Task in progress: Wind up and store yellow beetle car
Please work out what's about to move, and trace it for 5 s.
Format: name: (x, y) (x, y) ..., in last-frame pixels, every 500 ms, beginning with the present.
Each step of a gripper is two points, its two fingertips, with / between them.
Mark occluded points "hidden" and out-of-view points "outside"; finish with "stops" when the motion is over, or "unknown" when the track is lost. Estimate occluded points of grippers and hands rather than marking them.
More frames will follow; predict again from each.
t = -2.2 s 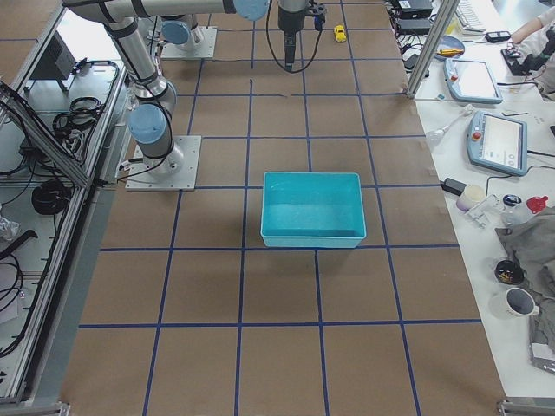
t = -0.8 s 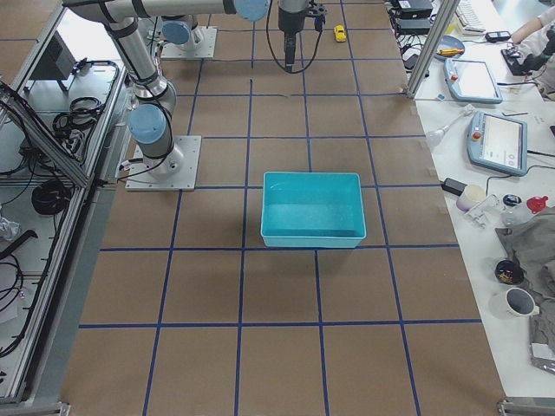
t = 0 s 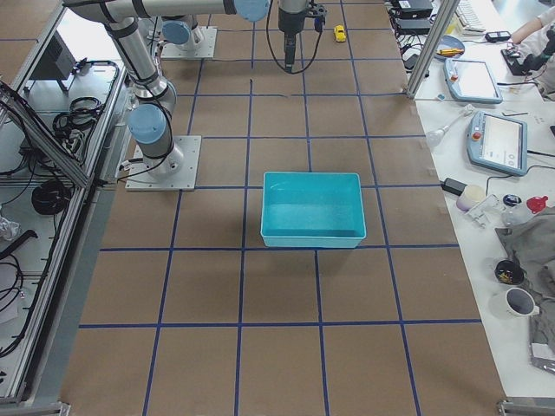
robot's left gripper: outside outside outside outside outside/(299, 2) (323, 3)/(309, 8) (344, 11)/(329, 14) (358, 16)/(341, 18) (355, 27)/(339, 25) (348, 30)/(332, 27) (351, 32)/(334, 30)

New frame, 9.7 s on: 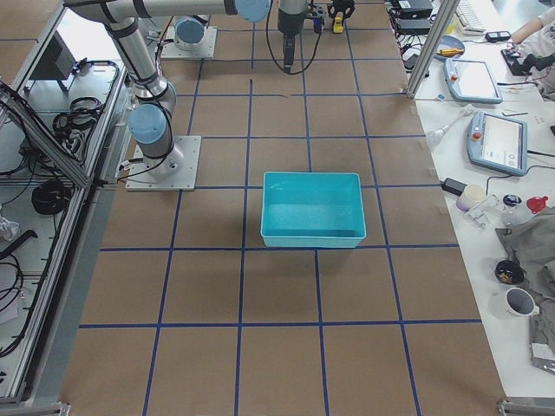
yellow beetle toy car: (337, 24) (337, 23) (337, 22) (336, 23) (336, 24) (342, 48) (349, 78) (355, 108) (360, 125) (361, 128) (361, 129)
robot's left gripper: (341, 30)/(333, 29) (340, 28)/(333, 28) (340, 27)/(332, 26) (339, 27)/(332, 26) (342, 25)/(329, 24) (344, 23)/(328, 23) (344, 22)/(328, 22) (338, 12)/(323, 14) (322, 5)/(311, 12) outside/(303, 8) outside
robot's right gripper: (287, 55)/(287, 72) (287, 55)/(287, 72) (287, 55)/(287, 72) (287, 55)/(287, 72) (286, 57)/(286, 73) (286, 57)/(286, 74) (286, 57)/(286, 74) (286, 57)/(286, 74) (288, 57)/(287, 75) (292, 54)/(293, 71) (308, 64)/(318, 80)

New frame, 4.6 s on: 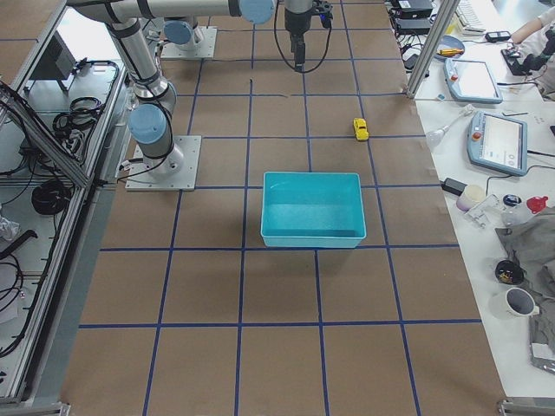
yellow beetle toy car: (361, 129) (361, 129) (361, 129) (361, 129) (361, 129) (361, 129) (361, 129) (360, 126) (359, 123) (354, 123) (343, 128)
robot's left gripper: outside/(301, 5) outside outside stops
robot's right gripper: (294, 54)/(297, 71) (310, 67)/(322, 83) (323, 87)/(340, 98) (338, 101)/(359, 108) (347, 114)/(370, 117) (350, 123)/(371, 124) (349, 126)/(370, 127) (349, 128)/(368, 129) (354, 127)/(364, 128) (350, 116)/(361, 117) (338, 121)/(350, 124)

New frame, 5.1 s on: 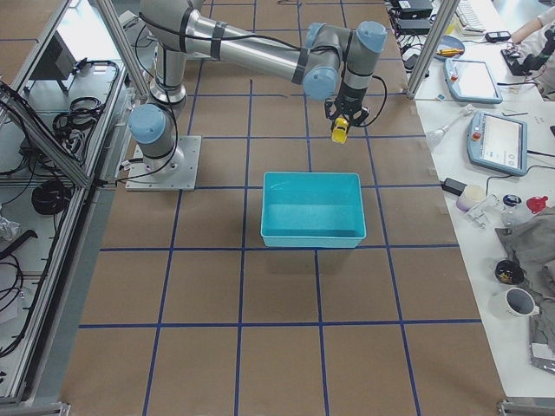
yellow beetle toy car: (340, 130) (331, 155) (322, 180) (313, 205) (311, 210) (309, 213) stops
robot's right gripper: (333, 129)/(345, 132) (312, 170)/(326, 173) (308, 195)/(321, 197) (305, 203)/(318, 205) (304, 205)/(317, 208) (300, 202)/(326, 206) (305, 188)/(333, 193) (302, 150)/(322, 165) (296, 101)/(302, 120) (282, 67)/(286, 83) (274, 54)/(278, 71)

